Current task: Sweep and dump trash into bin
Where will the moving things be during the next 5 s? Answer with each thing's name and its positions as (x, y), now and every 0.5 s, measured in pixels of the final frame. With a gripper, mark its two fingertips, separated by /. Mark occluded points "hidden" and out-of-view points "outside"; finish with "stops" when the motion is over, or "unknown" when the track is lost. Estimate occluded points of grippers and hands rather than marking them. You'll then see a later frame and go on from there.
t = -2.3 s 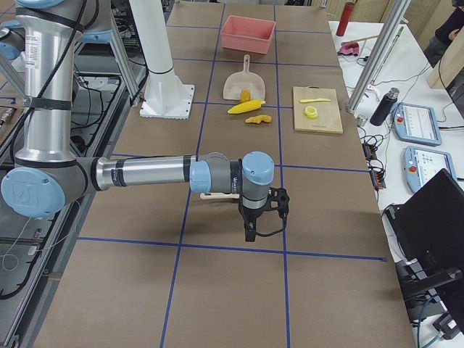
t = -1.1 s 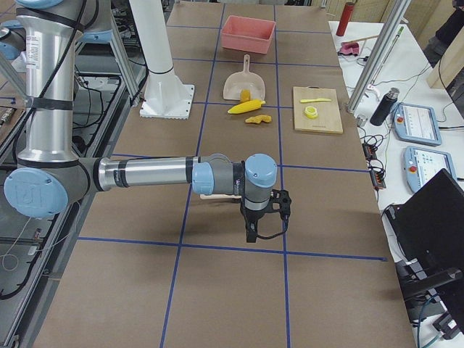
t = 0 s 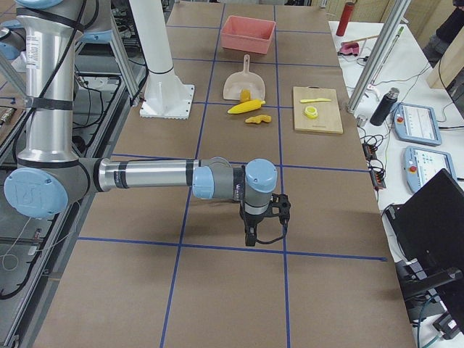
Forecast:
beige hand brush with black bristles: (238, 194) (238, 194) (238, 194) (238, 194) (238, 194) (238, 194) (238, 194) (238, 194) (240, 192) (242, 190) (247, 179)
robot's left gripper: outside outside outside outside outside outside outside outside/(261, 0) (271, 5)/(265, 10) (271, 31)/(259, 34) (265, 50)/(250, 51)
robot's right gripper: (248, 218)/(248, 242) (249, 213)/(250, 237) (253, 187)/(257, 211) (235, 174)/(241, 195) (217, 181)/(225, 200) (216, 187)/(223, 205) (220, 185)/(226, 204) (214, 187)/(218, 205) (213, 187)/(216, 204) (215, 194)/(217, 204) (223, 183)/(224, 188)

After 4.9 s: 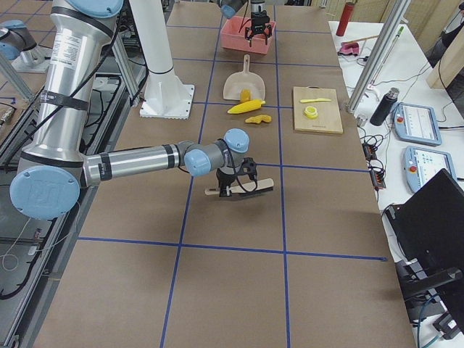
beige hand brush with black bristles: (244, 189) (259, 148) (260, 138) (258, 132) (253, 126) (243, 119) (237, 113) (236, 109) (234, 104) (234, 99) (236, 93)
yellow toy corn cob: (246, 107) (246, 107) (246, 107) (246, 107) (246, 106) (246, 106) (245, 104) (241, 101) (238, 98) (235, 94) (233, 90)
tan toy ginger root: (258, 119) (258, 119) (258, 119) (259, 119) (258, 118) (256, 115) (254, 110) (253, 105) (252, 100) (251, 96) (251, 92)
small orange-yellow toy potato: (245, 95) hidden hidden hidden hidden (245, 95) (244, 95) (238, 93) (232, 91) (231, 88) (231, 84)
robot's left gripper: (266, 46)/(252, 48) (259, 56)/(245, 57) (257, 60)/(242, 60) (256, 63)/(242, 63) (256, 66)/(241, 65) (255, 67)/(241, 66) stops
robot's right gripper: (221, 190)/(222, 195) (236, 152)/(238, 156) (240, 136)/(243, 139) (241, 131)/(243, 134) (233, 128)/(234, 131) (222, 121)/(223, 124) (219, 114)/(220, 117) (221, 110)/(222, 113) (217, 105)/(218, 108) (213, 97)/(213, 100) (214, 90)/(214, 93)

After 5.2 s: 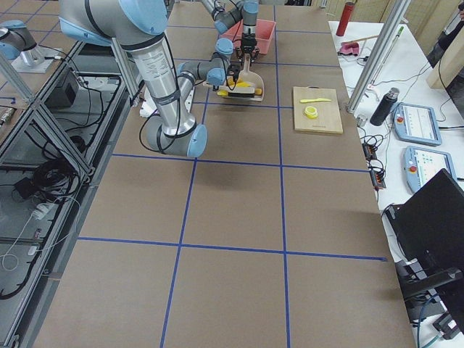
beige hand brush with black bristles: (236, 91) (238, 87) (240, 90) (243, 92) (244, 96) (245, 103) (245, 109) (244, 136) (243, 163) (241, 189) (238, 202)
beige dustpan: (244, 83) (245, 83) (245, 83) (246, 83) (247, 82) (249, 78) (252, 75) (255, 50) (257, 25) (259, 3) (254, 7)
yellow toy corn cob: (232, 89) (234, 86) (234, 88) (235, 89) (237, 90) (242, 85) (247, 81) (251, 56) (255, 29) (258, 5) (252, 8)
tan toy ginger root: (251, 91) (252, 91) (252, 90) (252, 90) (253, 89) (256, 86) (259, 83) (261, 56) (264, 29) (265, 4) (260, 8)
small orange-yellow toy potato: (231, 83) (232, 81) hidden hidden hidden hidden (247, 77) (248, 52) (249, 26) (249, 2) (244, 5)
robot's left gripper: (251, 68)/(242, 67) (249, 68)/(244, 68) (249, 68)/(244, 68) (249, 68)/(244, 68) (249, 69)/(244, 69) (249, 69)/(243, 69) (250, 65)/(244, 65) (255, 39)/(250, 40) (252, 10)/(248, 11) outside outside/(229, 0)
robot's right gripper: (215, 87)/(214, 91) (217, 81)/(216, 85) (220, 81)/(219, 85) (223, 82)/(222, 86) (223, 90)/(221, 93) (222, 94)/(221, 97) (222, 103)/(221, 107) (227, 129)/(227, 133) (234, 163)/(234, 168) (218, 185)/(217, 190) (213, 203)/(212, 208)

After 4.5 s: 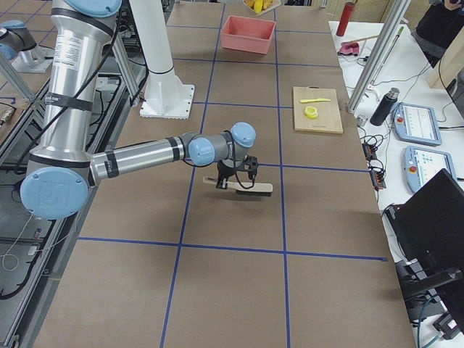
beige hand brush with black bristles: (241, 188) (238, 201) (236, 210) stops
beige dustpan: (260, 3) (254, 6) (249, 9) (245, 9) (242, 9) (243, 9) (245, 8) (246, 15) (247, 26) (246, 51) (244, 72)
yellow toy corn cob: (258, 5) (253, 8) (250, 12) (256, 20) (261, 28) (263, 32) (266, 35) hidden hidden hidden (267, 36)
tan toy ginger root: (266, 4) (260, 7) (256, 13) (257, 25) (258, 36) (257, 36) (257, 35) hidden hidden hidden (257, 35)
small orange-yellow toy potato: (249, 2) (244, 5) (241, 7) hidden hidden hidden (251, 36) hidden hidden hidden hidden
robot's left gripper: outside outside/(230, 0) outside outside outside outside outside outside (247, 11)/(242, 11) (249, 37)/(244, 37) (252, 58)/(247, 57)
robot's right gripper: (219, 182)/(219, 187) (213, 202)/(212, 207) (213, 207)/(213, 213) (215, 209)/(214, 215) (216, 207)/(215, 217) (225, 193)/(225, 213) (253, 190)/(253, 212) (258, 200)/(260, 225) (254, 197)/(255, 223) stops

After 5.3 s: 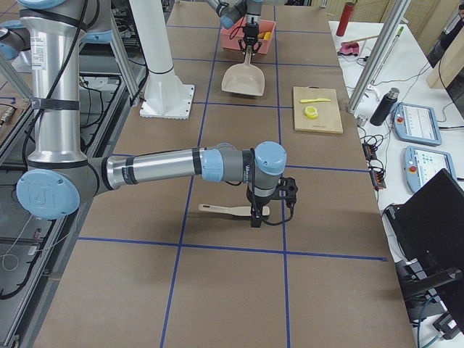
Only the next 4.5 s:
robot's left gripper: (251, 61)/(246, 61) (250, 64)/(245, 63) (252, 65)/(246, 65) (253, 65)/(245, 65) (256, 60)/(241, 59) (266, 49)/(252, 51) (277, 22)/(270, 28) (261, 2)/(260, 7) outside/(257, 4) outside/(262, 3)

